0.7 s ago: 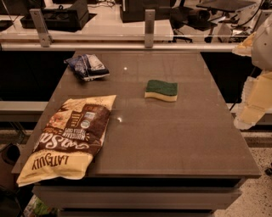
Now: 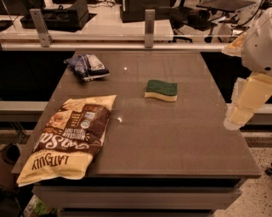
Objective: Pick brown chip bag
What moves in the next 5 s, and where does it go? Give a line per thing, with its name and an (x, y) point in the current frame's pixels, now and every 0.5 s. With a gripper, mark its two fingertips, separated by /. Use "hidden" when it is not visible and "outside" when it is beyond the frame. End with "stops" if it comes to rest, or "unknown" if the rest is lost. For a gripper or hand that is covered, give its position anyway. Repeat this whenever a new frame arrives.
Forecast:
brown chip bag: (68, 139) (68, 139) (68, 139) (68, 139) (68, 139) (68, 139) (68, 139) (66, 138) (61, 136) (57, 134) (57, 130)
robot gripper with yellow fingers: (230, 128)/(223, 51) (198, 135)/(192, 60) (166, 142)/(161, 69) (138, 151)/(129, 76) (132, 155)/(117, 76) (116, 148)/(102, 71) (100, 149)/(85, 77) (84, 152)/(68, 87) (67, 153)/(51, 97) (53, 151)/(40, 109) (48, 143)/(40, 120)

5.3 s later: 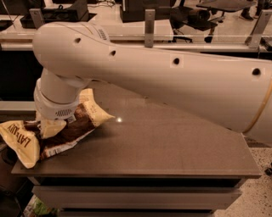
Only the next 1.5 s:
brown chip bag: (57, 128) (56, 125) (60, 120) (65, 116)
robot gripper with yellow fingers: (45, 137)/(41, 125) (43, 133)/(41, 126) (48, 122)/(46, 116) (53, 112)/(51, 106)

